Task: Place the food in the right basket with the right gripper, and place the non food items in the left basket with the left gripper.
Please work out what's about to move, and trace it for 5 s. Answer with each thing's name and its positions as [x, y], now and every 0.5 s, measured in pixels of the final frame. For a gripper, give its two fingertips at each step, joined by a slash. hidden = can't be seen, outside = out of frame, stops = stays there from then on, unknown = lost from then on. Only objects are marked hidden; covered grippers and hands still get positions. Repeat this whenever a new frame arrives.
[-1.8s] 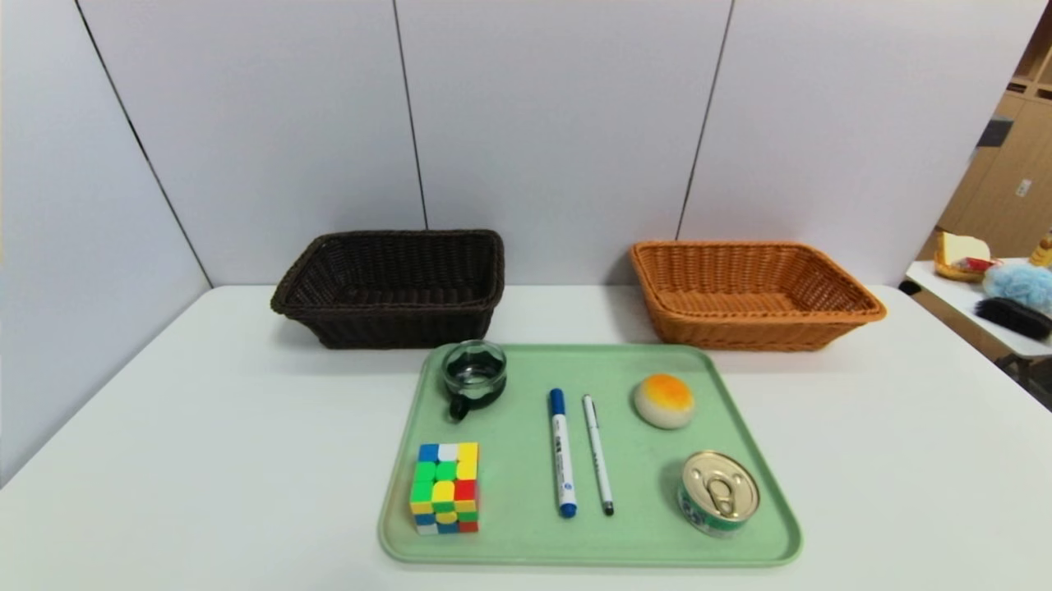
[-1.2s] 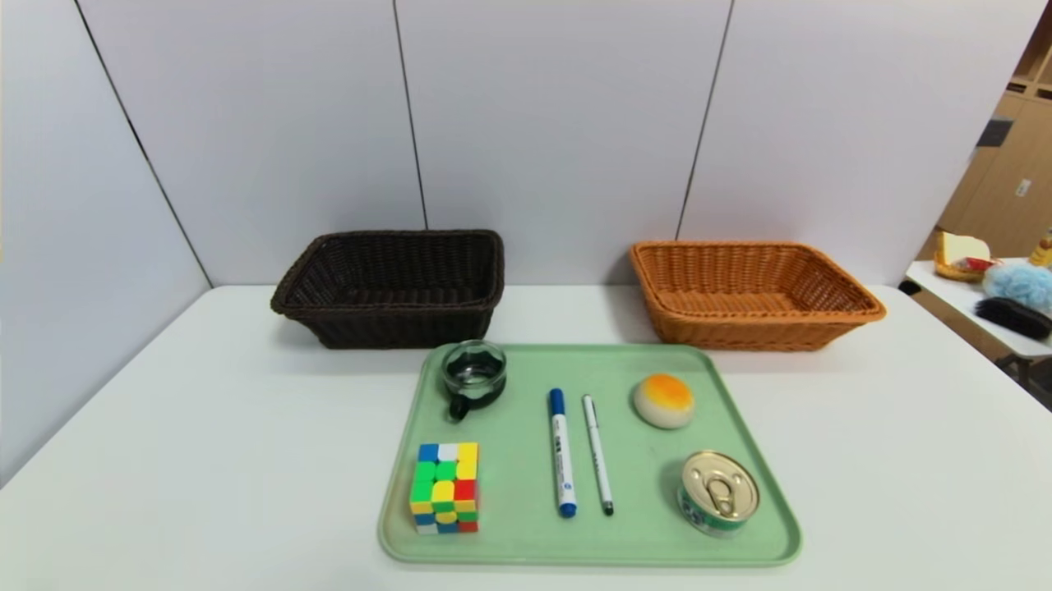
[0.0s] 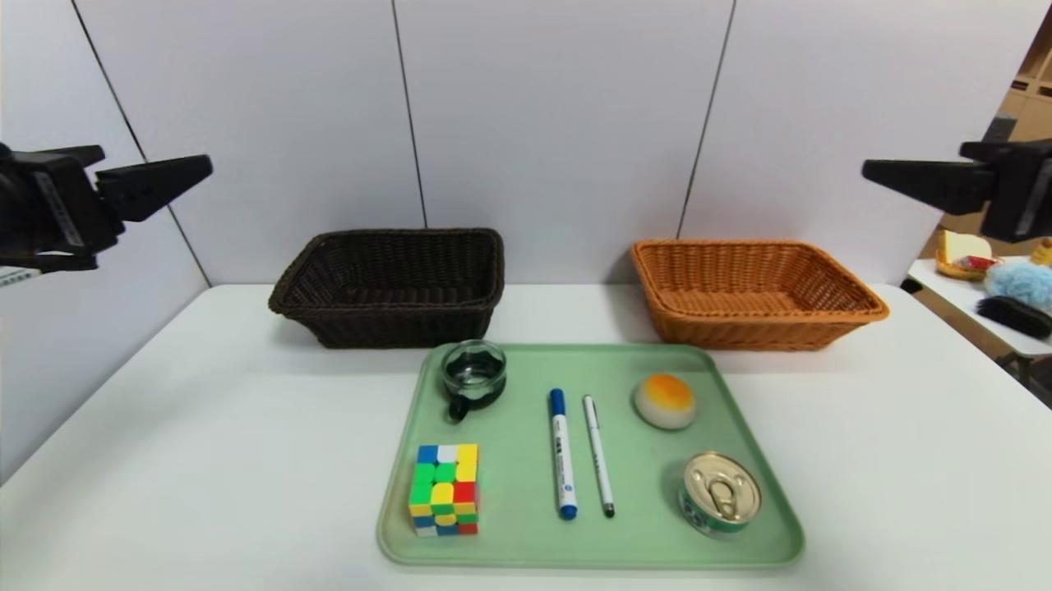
green tin can: [718, 494] [718, 494] [718, 494] [718, 494] [718, 494] [718, 494] [718, 494] [718, 494] [720, 496] [725, 499] [724, 455]
robot's left gripper: [107, 165]/[204, 172] [157, 185]/[247, 192] [165, 197]/[253, 203] [175, 206]/[260, 210] [184, 223]/[268, 228] [187, 237]/[270, 241] [186, 241]/[269, 244] [185, 247]/[268, 251] [183, 244]/[267, 248] [184, 249]/[267, 253] [185, 253]/[268, 257]
robot's right gripper: [866, 177]/[955, 159] [719, 252]/[791, 237] [709, 349]/[767, 316] [746, 484]/[797, 432] [749, 531]/[797, 473] [723, 560]/[767, 491] [699, 537]/[745, 474] [679, 522]/[726, 465] [680, 535]/[727, 479] [699, 531]/[726, 497] [699, 498]/[726, 464]

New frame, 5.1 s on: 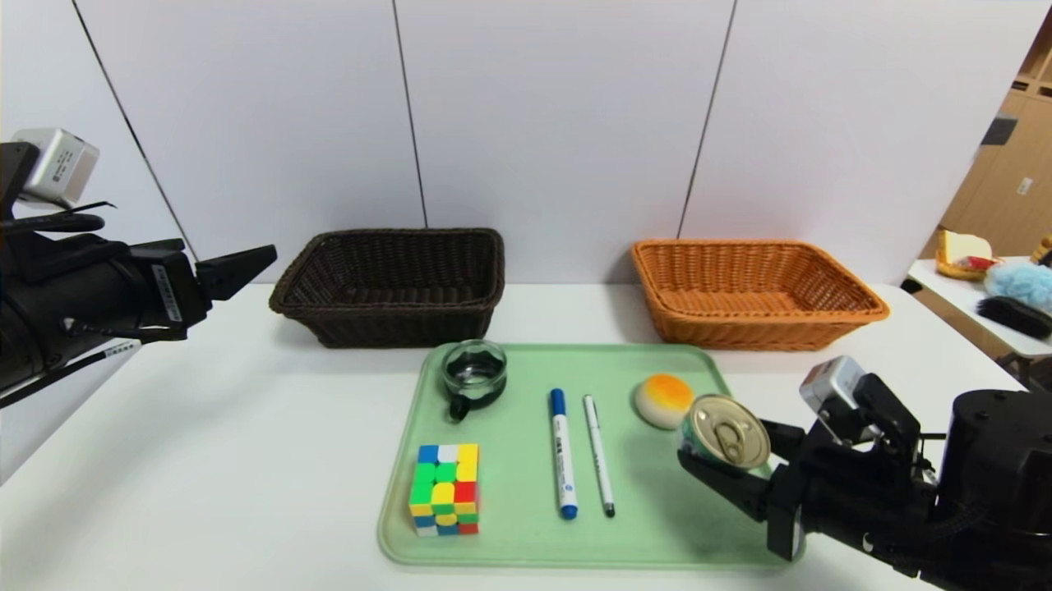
green tin can: [723, 437] [754, 295] [811, 219] [815, 238] [801, 265] [791, 277] [789, 281] [791, 305] [790, 307] [789, 307] hidden
robot's right gripper: [695, 455]/[724, 422] [721, 305]/[759, 288] [787, 218]/[829, 211] [795, 253]/[833, 249] [786, 274]/[822, 271] [775, 288]/[809, 286] [773, 291]/[810, 288] [767, 281]/[820, 277] [738, 209]/[803, 205] [662, 268]/[732, 252] [658, 357]/[725, 332]

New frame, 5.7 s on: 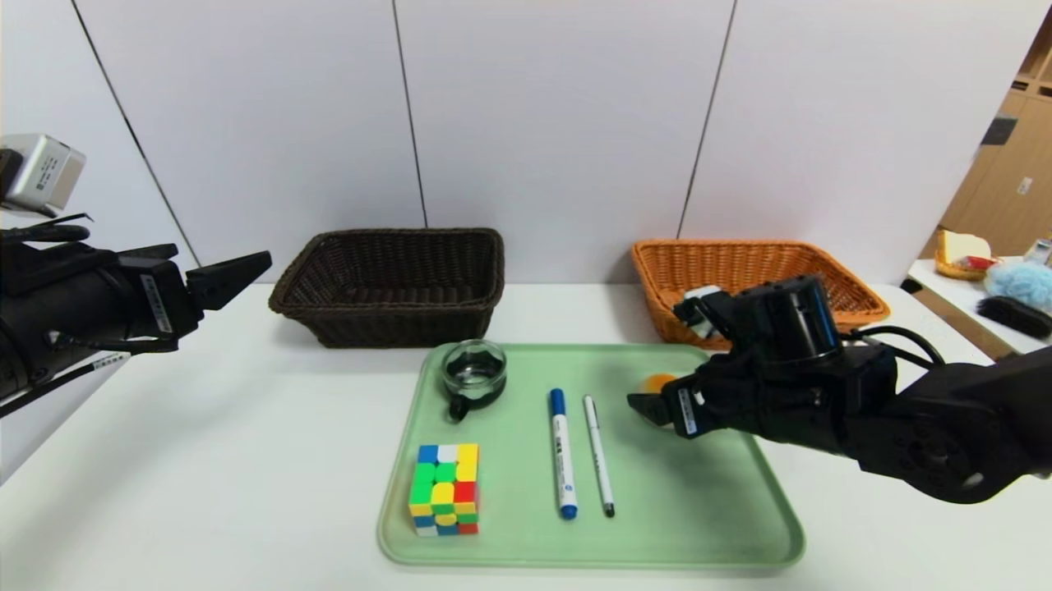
orange-topped bun: [664, 401] [664, 401] [664, 401] [667, 399] [676, 340] [690, 248] [708, 252] [711, 269] [699, 285] [690, 279] [732, 291]
robot's right gripper: [640, 399]/[703, 374] [640, 410]/[702, 385] [643, 410]/[705, 385] [661, 405]/[695, 391] [675, 363]/[677, 362] [721, 212]/[724, 211] [738, 248]/[740, 247] [718, 276]/[719, 275] [702, 295]/[722, 290] [697, 285]/[743, 275] [685, 231]/[748, 219]

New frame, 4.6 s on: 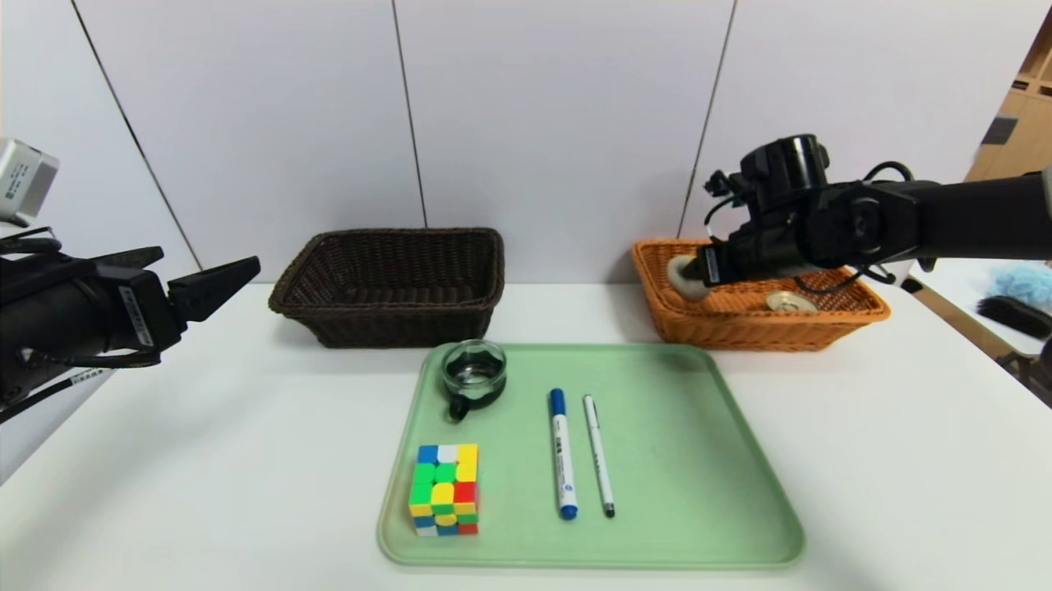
orange-topped bun: [689, 277] [743, 294] hidden hidden [725, 295] [725, 295] [725, 295] [725, 295] [725, 295] [725, 295] hidden
thin white pen: [598, 455] [598, 455] [598, 455] [598, 455] [598, 455] [598, 455] [598, 455] [598, 455] [624, 451] [625, 445] [585, 343]
robot's left gripper: [162, 262]/[249, 269] [160, 265]/[248, 272] [154, 264]/[243, 271] [152, 270]/[241, 277] [153, 276]/[242, 282] stops
robot's right gripper: [696, 272]/[746, 262] [687, 228]/[753, 216] [636, 293]/[715, 286] [629, 392]/[713, 380] [605, 445]/[685, 426] [594, 458]/[672, 435] [588, 462]/[664, 440] [602, 467]/[665, 447] [629, 461]/[639, 458] [630, 452]/[632, 451] [594, 349]/[596, 348]

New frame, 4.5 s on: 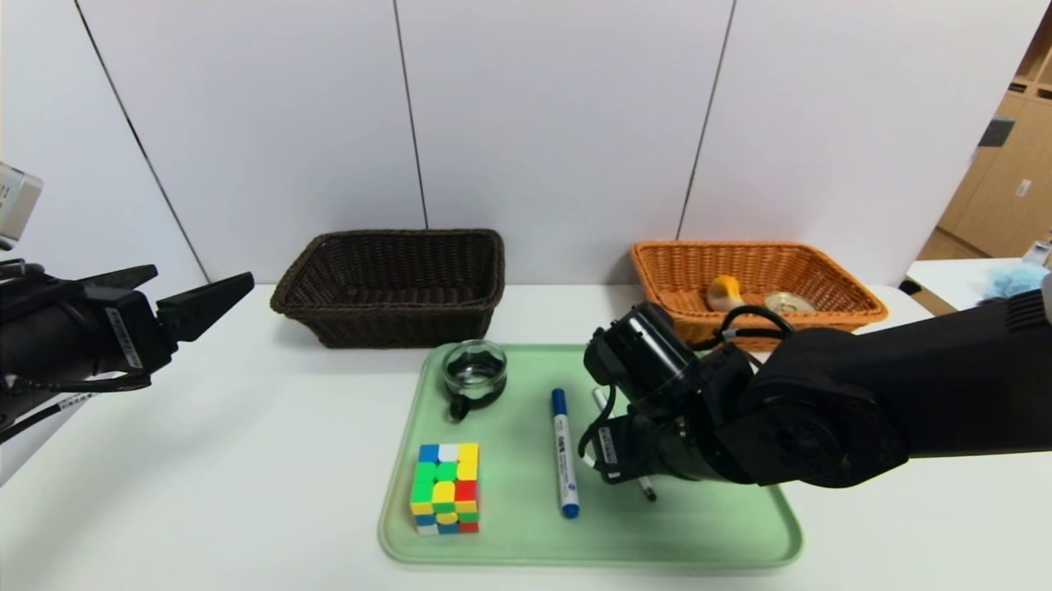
thin white pen: [625, 445] [582, 335] [535, 287] [487, 254] [451, 235] [449, 268] [453, 310] stops
robot's left gripper: [155, 280]/[242, 285] [156, 283]/[243, 288] [156, 281]/[243, 287] [156, 290]/[243, 296] [156, 298]/[243, 304] [155, 300]/[242, 306] [155, 299]/[242, 305] [155, 300]/[242, 307] [155, 303]/[242, 309] [170, 312]/[254, 320] [257, 344]/[329, 365]
robot's right gripper: [628, 447]/[630, 447] [591, 341]/[593, 340] [522, 258]/[524, 257] [476, 230]/[478, 229] [454, 248]/[456, 247] [455, 265]/[463, 261] [436, 242]/[483, 222] [503, 180]/[565, 160] [562, 208]/[633, 183] [563, 292]/[643, 272] [603, 279]/[689, 264]

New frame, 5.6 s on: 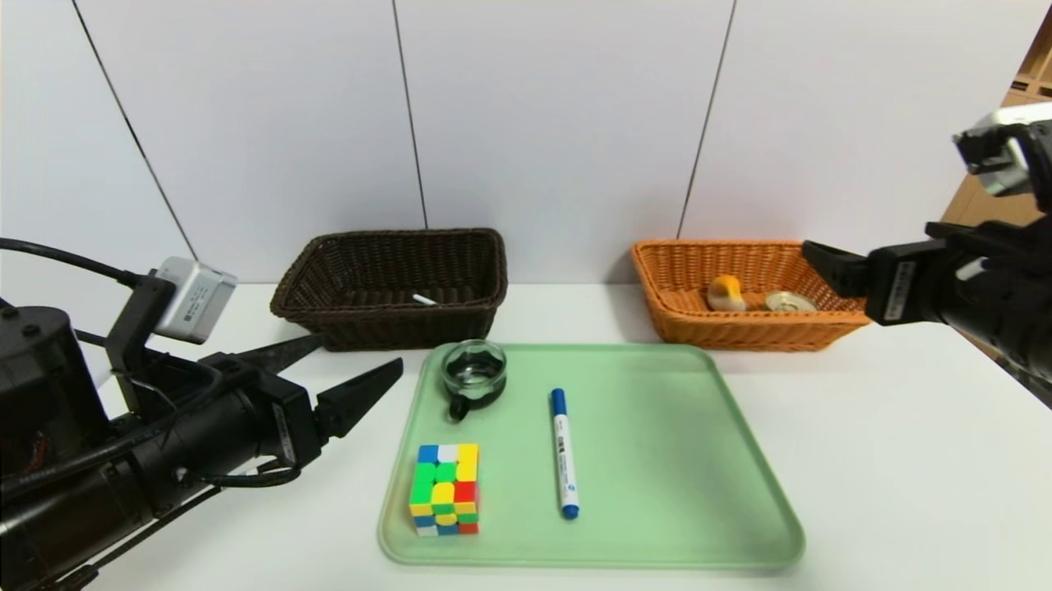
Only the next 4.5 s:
robot's left gripper: [319, 346]/[391, 369] [358, 414]/[426, 467] [398, 435]/[464, 500] [412, 445]/[477, 508] [421, 432]/[488, 490] [427, 455]/[491, 514] [426, 452]/[491, 509] [426, 449]/[492, 507] [427, 450]/[489, 505] [437, 460]/[476, 493]
robot's right gripper: [812, 250]/[923, 233] [908, 293]/[1031, 276] [926, 303]/outside [932, 308]/outside [931, 307]/outside [930, 309]/outside [929, 312]/outside [928, 316]/outside [925, 320]/[1050, 302] [920, 323]/[1044, 304]

